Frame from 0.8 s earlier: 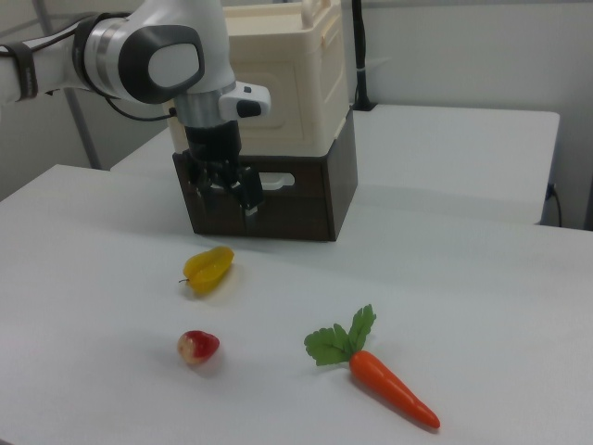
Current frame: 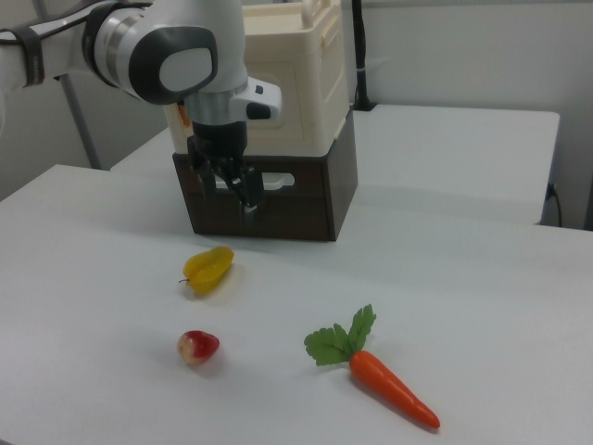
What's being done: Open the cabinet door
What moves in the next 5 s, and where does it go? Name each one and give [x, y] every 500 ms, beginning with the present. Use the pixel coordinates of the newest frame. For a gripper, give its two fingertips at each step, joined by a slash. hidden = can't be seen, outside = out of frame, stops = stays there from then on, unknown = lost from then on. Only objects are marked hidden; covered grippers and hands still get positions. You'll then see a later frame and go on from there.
cream cabinet door with orange handle: [237, 100] [237, 100] [237, 100] [237, 100] [237, 100] [237, 100] [236, 99] [237, 102] [241, 111] [244, 120] [255, 126]
gripper: [247, 220]/[213, 197] [243, 198]/[209, 175] [239, 142]/[204, 125] [218, 114]/[182, 101] [204, 99]/[169, 88] [194, 96]/[167, 90] [187, 95]/[176, 92] [182, 93]/[174, 91] [174, 105]/[166, 103] [185, 131]/[174, 129] [231, 173]/[187, 165]

